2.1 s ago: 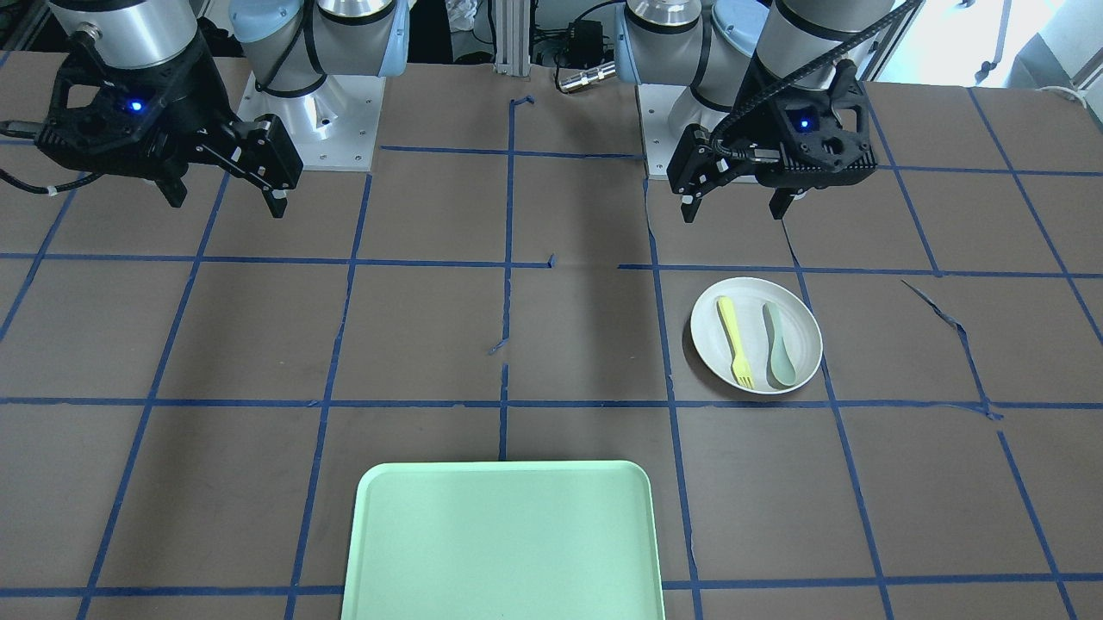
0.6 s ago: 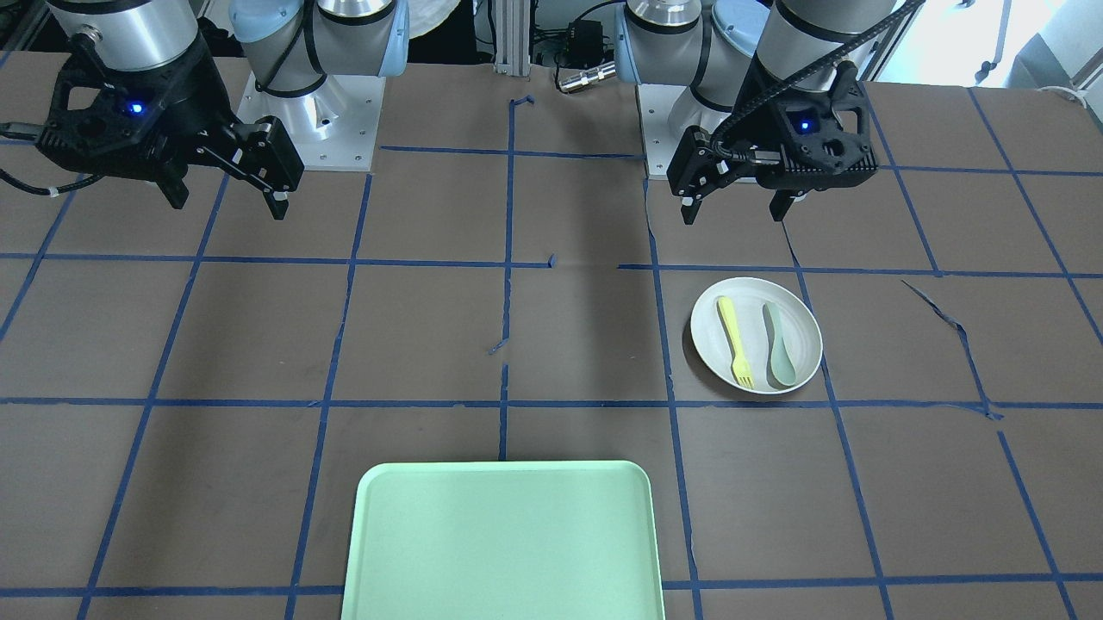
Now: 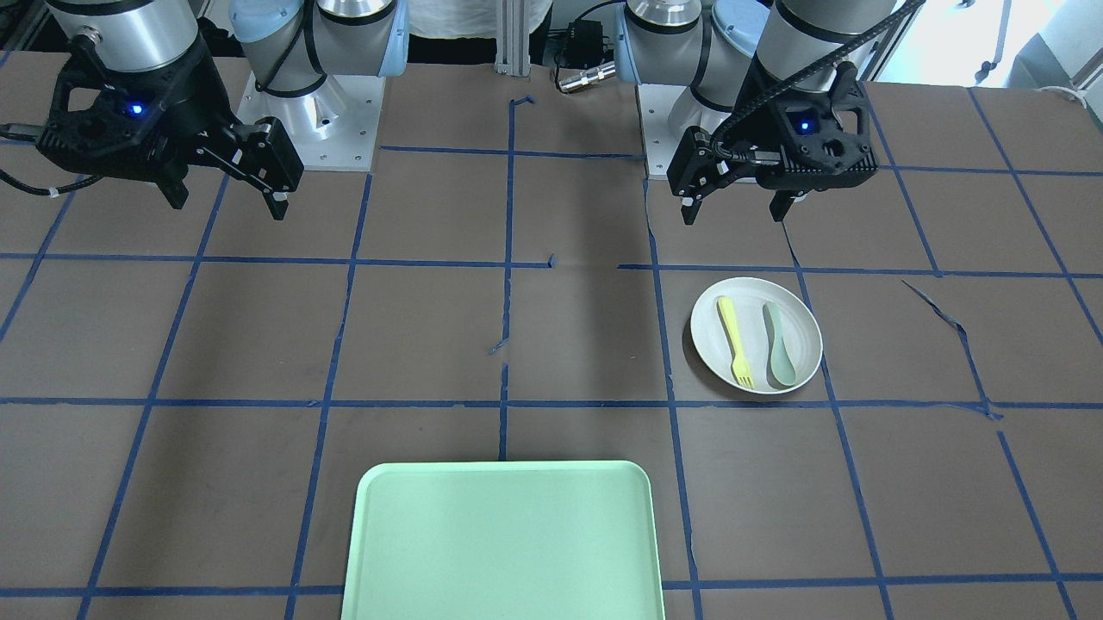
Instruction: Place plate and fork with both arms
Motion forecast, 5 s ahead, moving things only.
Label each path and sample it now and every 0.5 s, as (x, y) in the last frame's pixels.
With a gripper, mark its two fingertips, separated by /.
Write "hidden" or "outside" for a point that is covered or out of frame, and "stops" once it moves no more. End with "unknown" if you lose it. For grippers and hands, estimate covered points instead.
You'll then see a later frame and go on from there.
white plate: (757, 336) (757, 336) (757, 336) (757, 336) (757, 336) (757, 336) (760, 341) (763, 346) (760, 357) (744, 384) (722, 411)
yellow fork: (734, 341) (734, 341) (734, 341) (734, 341) (734, 341) (734, 341) (739, 348) (744, 354) (743, 367) (724, 395) (699, 425)
pale green spoon: (777, 344) (777, 344) (777, 344) (777, 344) (777, 344) (777, 345) (783, 349) (788, 353) (782, 364) (751, 390) (715, 416)
robot's left gripper: (770, 216)/(689, 219) (773, 226)/(694, 229) (843, 290)/(772, 299) (860, 326)/(800, 324) (857, 334)/(809, 330) (843, 343)/(801, 343) (829, 342)/(805, 342) (820, 344)/(816, 344) (825, 351)/(822, 351) (828, 371)/(826, 371) (790, 394)/(788, 394)

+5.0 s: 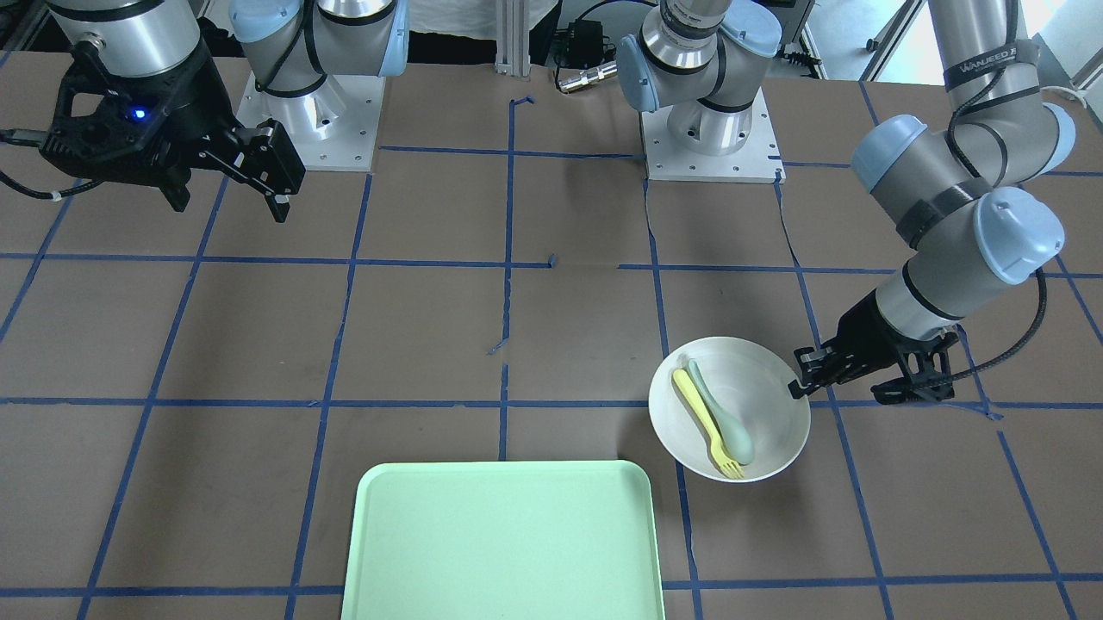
white plate: (729, 408) (646, 447) (580, 507) (529, 542) (509, 545) (502, 547) (498, 550) stops
yellow fork: (707, 422) (622, 458) (556, 519) (506, 553) (486, 557) (478, 560) (474, 563) stops
pale green spoon: (722, 413) (639, 448) (577, 509) (527, 543) (507, 548) (500, 552) (497, 556) stops
robot's left gripper: (795, 392)/(793, 392) (715, 436)/(713, 436) (652, 501)/(649, 501) (602, 538)/(599, 538) (583, 544)/(581, 543) (571, 551)/(567, 550) (591, 549)/(545, 544) (652, 513)/(589, 510) (704, 422)/(637, 421) (751, 312)/(671, 310) (767, 260)/(684, 259)

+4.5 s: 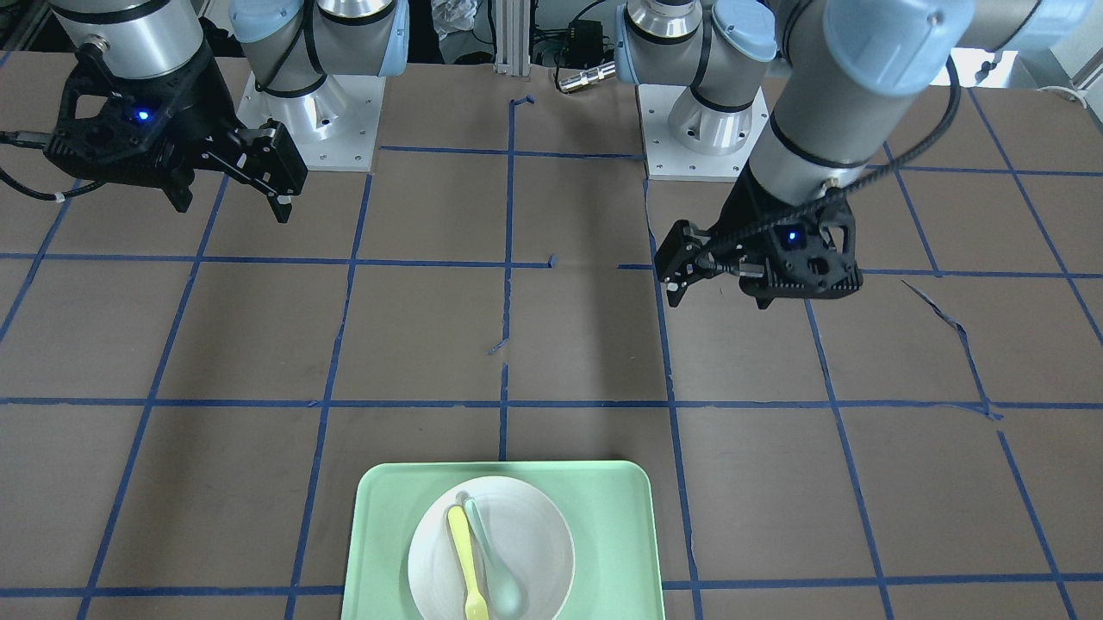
robot's left gripper: (753, 303)/(673, 302) (768, 258)/(685, 257) stops
robot's right gripper: (283, 216)/(191, 206) (281, 217)/(189, 207) (292, 269)/(201, 262) (368, 365)/(287, 369) (434, 422)/(363, 446) (455, 482)/(386, 515) (454, 527)/(384, 560) (468, 529)/(417, 553) (477, 530)/(429, 554) stops

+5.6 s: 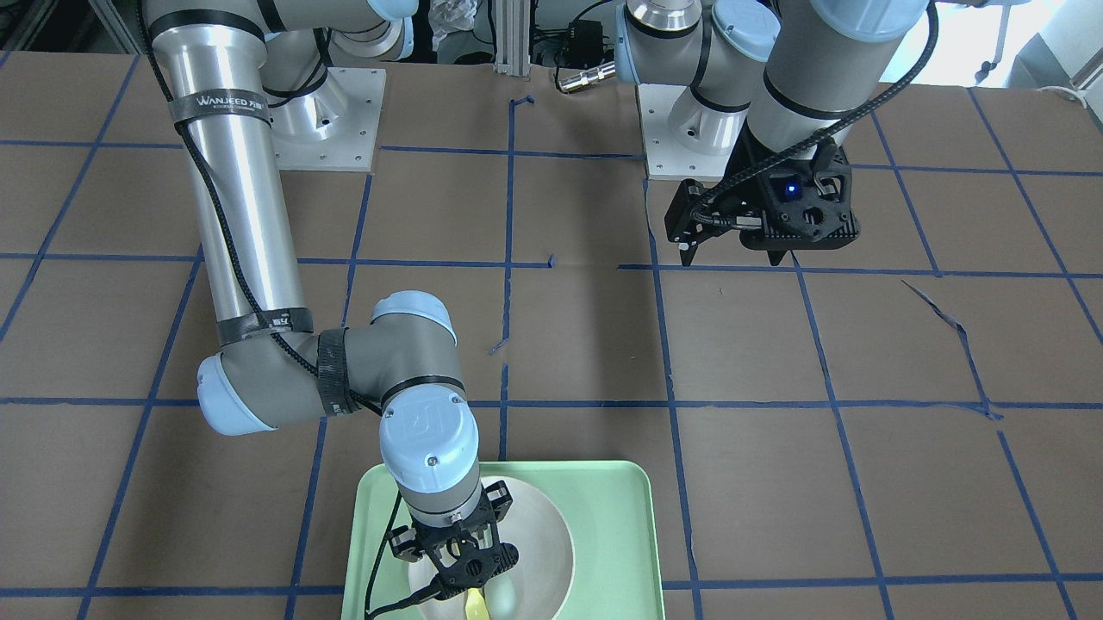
yellow fork: (467, 567) (468, 567) (470, 567) (447, 567) (401, 567) (383, 565) (383, 562) (383, 559) stops
pale green spoon: (491, 561) (497, 554) (502, 546) stops
robot's right gripper: (477, 531)/(440, 549) (474, 530)/(448, 543) (468, 529)/(453, 537) (461, 510)/(443, 517) (412, 513)/(394, 516) (397, 516)/(380, 517) (399, 511)/(383, 512) (402, 511)/(377, 514) (410, 507)/(343, 514) (342, 401)/(253, 407) (315, 243)/(217, 247)

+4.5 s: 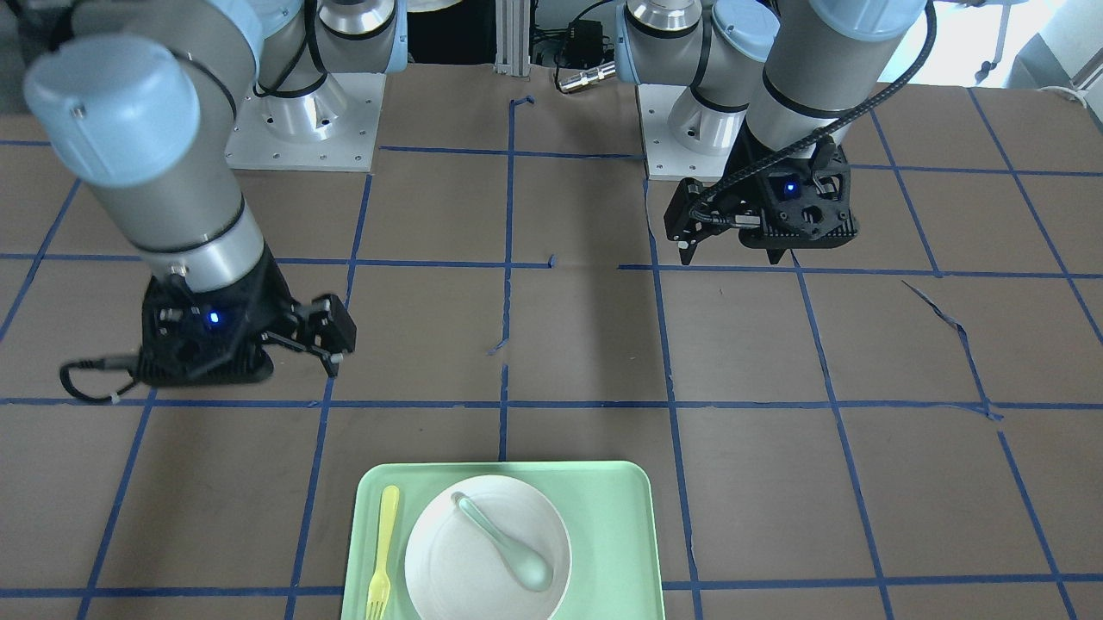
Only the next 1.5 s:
robot's left gripper: (766, 257)/(686, 258) (767, 252)/(687, 252) (767, 233)/(686, 234) (766, 229)/(686, 231)
robot's right gripper: (337, 381)/(246, 387) (315, 236)/(217, 241) (317, 221)/(222, 222) (318, 227)/(224, 226)

